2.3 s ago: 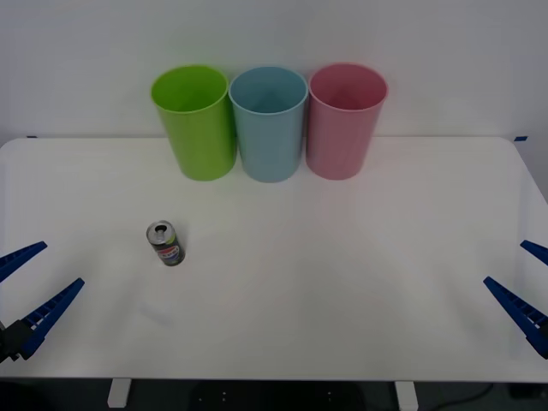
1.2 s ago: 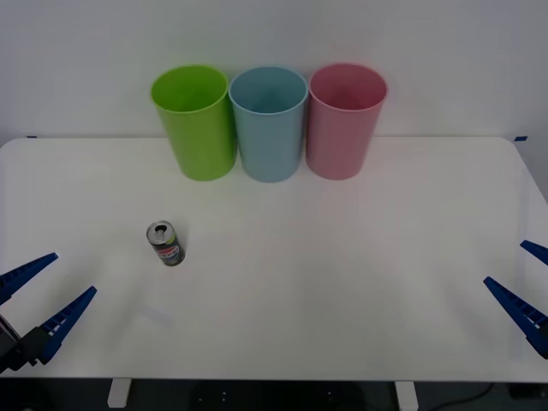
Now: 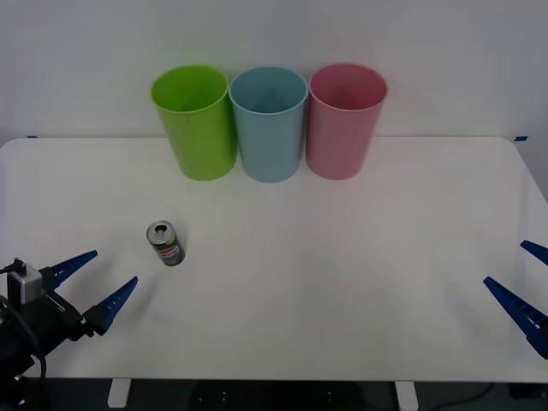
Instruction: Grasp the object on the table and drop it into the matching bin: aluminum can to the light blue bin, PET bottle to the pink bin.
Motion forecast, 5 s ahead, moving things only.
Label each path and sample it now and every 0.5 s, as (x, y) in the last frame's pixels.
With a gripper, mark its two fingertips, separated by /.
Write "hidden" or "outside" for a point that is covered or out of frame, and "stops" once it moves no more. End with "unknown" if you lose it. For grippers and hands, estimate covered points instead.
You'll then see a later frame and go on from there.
black Pepsi can: (166, 243) (166, 243) (166, 243) (166, 243) (166, 243) (166, 242) (165, 237) (164, 228) (162, 210) (160, 184) (166, 157)
robot's left gripper: (133, 276)/(95, 252) (154, 263)/(117, 241) (173, 254)/(138, 232) (185, 246)/(150, 225) (192, 244)/(157, 222) (183, 238)/(166, 227) (175, 230)/(173, 229) (174, 219)/(172, 217) (173, 199)/(171, 197) (169, 170)/(167, 168) (179, 142)/(176, 141)

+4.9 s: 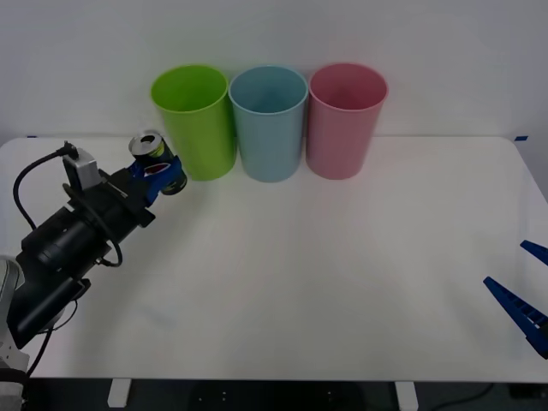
black Pepsi can: (159, 164) (186, 137) (208, 92) (206, 68) (235, 55) (251, 43) (259, 38) (266, 34) (265, 33) (268, 66) hidden
robot's left gripper: (174, 149)/(171, 147) (203, 120)/(200, 118) (220, 74)/(217, 73) (219, 53)/(215, 53) (249, 41)/(246, 40) (265, 30)/(262, 30) (268, 28)/(264, 27) (272, 24)/(269, 23) (269, 23)/(265, 22) (280, 23)/(259, 19) (296, 24)/(245, 17)

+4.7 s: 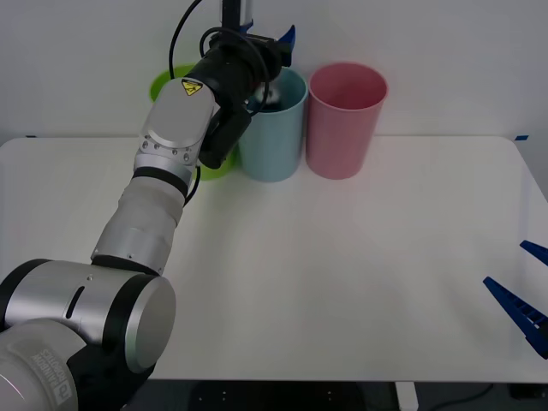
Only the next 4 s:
robot's left gripper: (290, 24)/(250, 18) (297, 26)/(246, 20) (309, 29)/(260, 27) (280, 41)/(235, 40) (233, 68)/(191, 66) (188, 111)/(147, 101) (131, 160)/(88, 138) (90, 193)/(44, 168) (57, 231)/(13, 204)

